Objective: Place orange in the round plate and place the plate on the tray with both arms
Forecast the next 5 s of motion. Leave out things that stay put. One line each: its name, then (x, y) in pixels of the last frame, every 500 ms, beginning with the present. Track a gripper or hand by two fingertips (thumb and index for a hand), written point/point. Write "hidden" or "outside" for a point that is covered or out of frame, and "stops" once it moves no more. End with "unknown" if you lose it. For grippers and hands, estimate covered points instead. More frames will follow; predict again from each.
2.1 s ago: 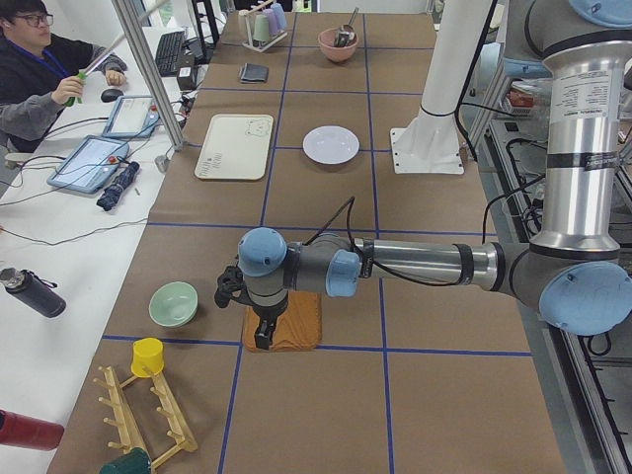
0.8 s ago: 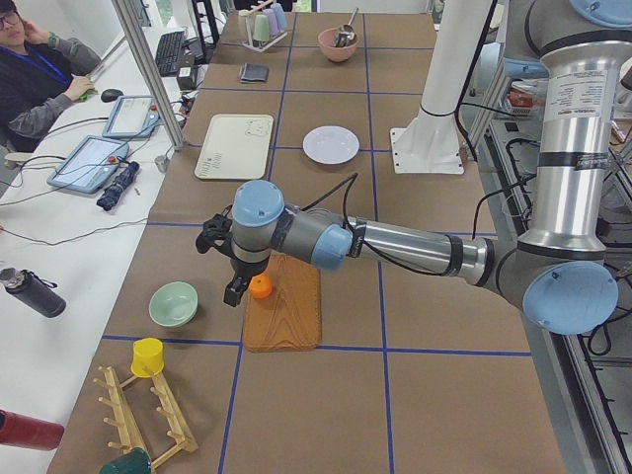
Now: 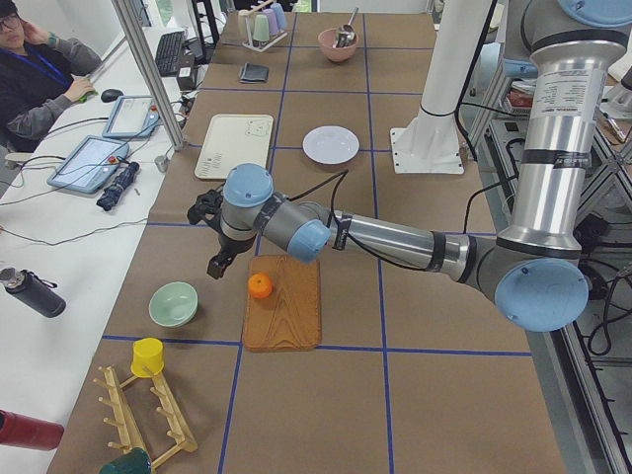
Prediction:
orange: (260, 285) (260, 285) (260, 285) (260, 285) (259, 279) (258, 273) (266, 245) (285, 192) (303, 140) (312, 141) (322, 144)
robot's left gripper: (220, 274)/(243, 248) (243, 275)/(259, 249) (250, 289)/(263, 264) (253, 294)/(265, 269) (252, 295)/(264, 272) (254, 291)/(263, 273) (246, 252)/(254, 234) (265, 192)/(268, 175) (300, 149)/(300, 135) (323, 144)/(323, 132) (330, 151)/(330, 140)
robot's right gripper: (288, 14)/(282, 7) (285, 44)/(284, 37) (288, 56)/(288, 48) (288, 57)/(288, 48) (288, 57)/(288, 48) (288, 57)/(288, 49) (288, 57)/(288, 49) (288, 58)/(288, 50) (289, 63)/(293, 60) (294, 75)/(302, 77) (300, 85)/(308, 87)

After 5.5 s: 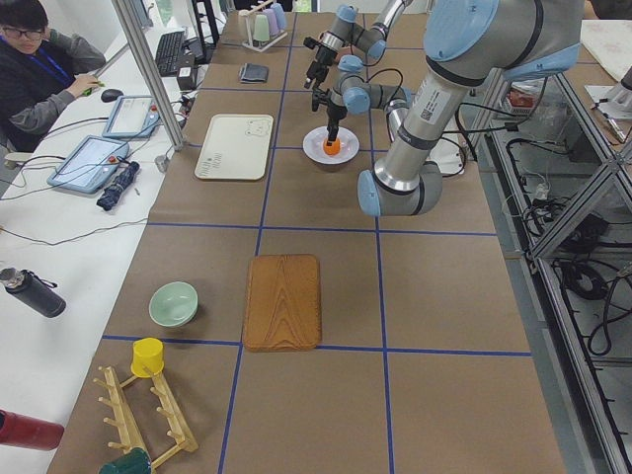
orange: (332, 146) (332, 146) (332, 145) (332, 145) (332, 145) (332, 145) (330, 146) (319, 144) (308, 141) (290, 125) (268, 123)
round white plate: (331, 145) (331, 145) (331, 145) (331, 145) (331, 145) (331, 145) (329, 145) (323, 141) (316, 136) (298, 121) (277, 120)
robot's left gripper: (327, 147)/(328, 133) (290, 158)/(294, 143) (240, 201)/(247, 182) (213, 267)/(223, 242) (212, 306)/(223, 275) (212, 308)/(223, 277) (212, 308)/(223, 277) (215, 310)/(225, 279) (220, 314)/(229, 281) (248, 327)/(253, 292) (261, 337)/(265, 300)
robot's right gripper: (305, 90)/(312, 92) (313, 100)/(321, 103) (326, 112)/(336, 118) (337, 122)/(347, 127) (341, 129)/(350, 133) (340, 138)/(347, 140) (341, 139)/(344, 140) (334, 133)/(336, 134) (328, 124)/(329, 124) (315, 111)/(316, 112) (285, 108)/(285, 109)

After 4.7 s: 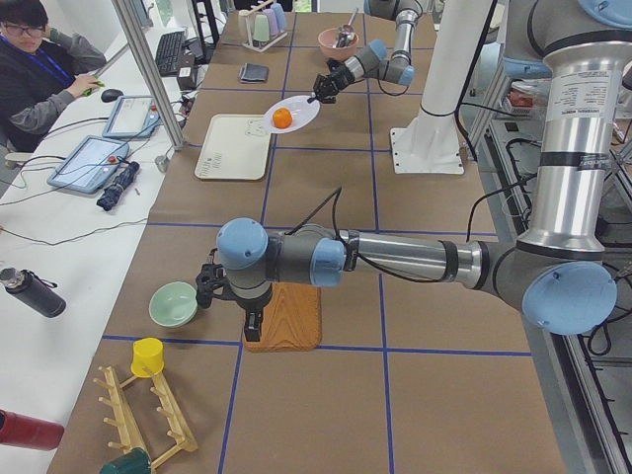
orange: (282, 118) (259, 126) (235, 134) (218, 140) (223, 143) stops
round white plate: (291, 115) (267, 123) (243, 131) (226, 138) (231, 143) stops
hand on the right: outside outside outside outside (43, 33)/(41, 24) (43, 28)/(40, 18) (42, 22)/(38, 10) (42, 20)/(37, 8) (42, 25)/(38, 14) (42, 30)/(39, 21) (42, 34)/(39, 25)
robot's left gripper: (256, 334)/(261, 297) (261, 336)/(265, 300) (260, 335)/(263, 298) (258, 333)/(261, 296) (257, 332)/(261, 296) (258, 333)/(262, 297) (260, 335)/(264, 298) (260, 336)/(264, 299) (261, 336)/(265, 300) (269, 348)/(273, 311) (271, 351)/(277, 315)
robot's right gripper: (305, 105)/(305, 106) (270, 115)/(271, 116) (242, 124)/(243, 125) (244, 132)/(244, 132) (256, 130)/(261, 134) (255, 116)/(266, 116) (261, 88)/(267, 78) (271, 50)/(270, 38) (285, 14)/(281, 3) (299, 0)/outside (305, 3)/outside

